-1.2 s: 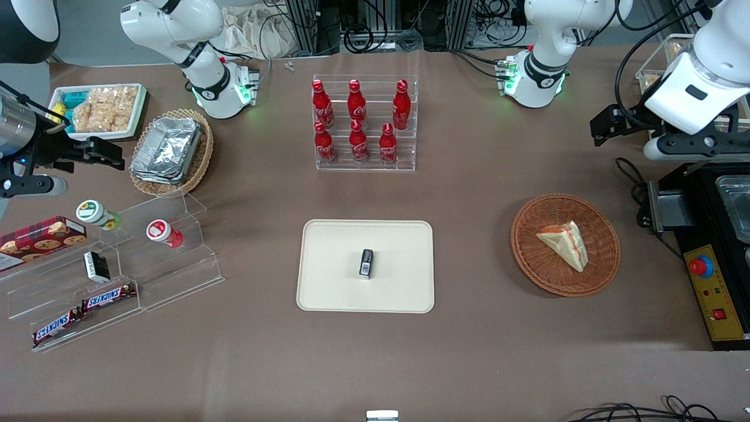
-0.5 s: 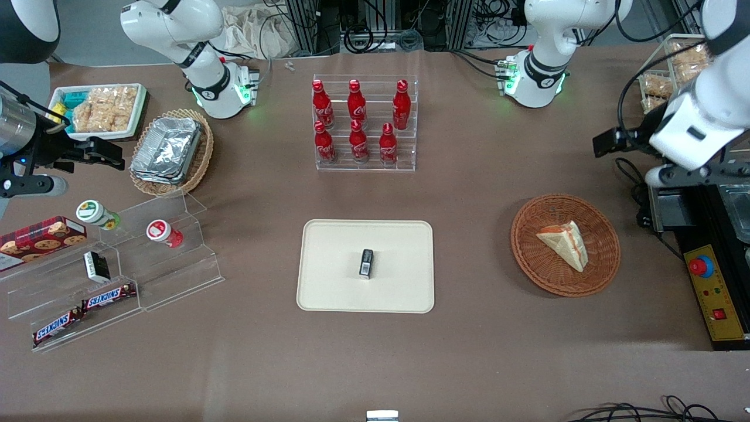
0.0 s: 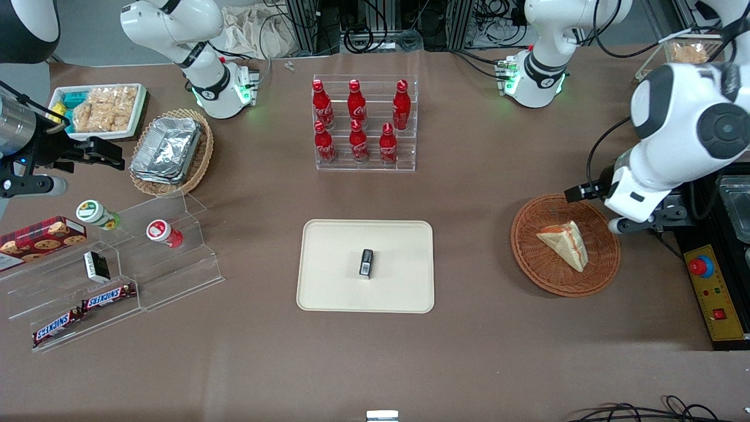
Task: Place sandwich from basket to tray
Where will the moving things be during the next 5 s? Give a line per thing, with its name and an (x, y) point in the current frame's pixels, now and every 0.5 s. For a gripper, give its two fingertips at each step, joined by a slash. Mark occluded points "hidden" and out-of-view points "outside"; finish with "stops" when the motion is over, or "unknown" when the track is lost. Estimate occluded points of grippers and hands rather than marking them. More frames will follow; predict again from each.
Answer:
wrapped triangular sandwich: (566, 244) (566, 244) (567, 244) (577, 249) (563, 226) (482, 220) (430, 235) (420, 252) (416, 259) stops
gripper: (572, 204)/(609, 194) (556, 228)/(585, 213) (551, 245)/(573, 228) (569, 247)/(578, 240) (562, 217)/(569, 213) (471, 206)/(479, 205) (424, 222)/(431, 223) (417, 248)/(423, 249) (406, 255)/(432, 257) (449, 229)/(488, 227) (552, 190)/(598, 188)

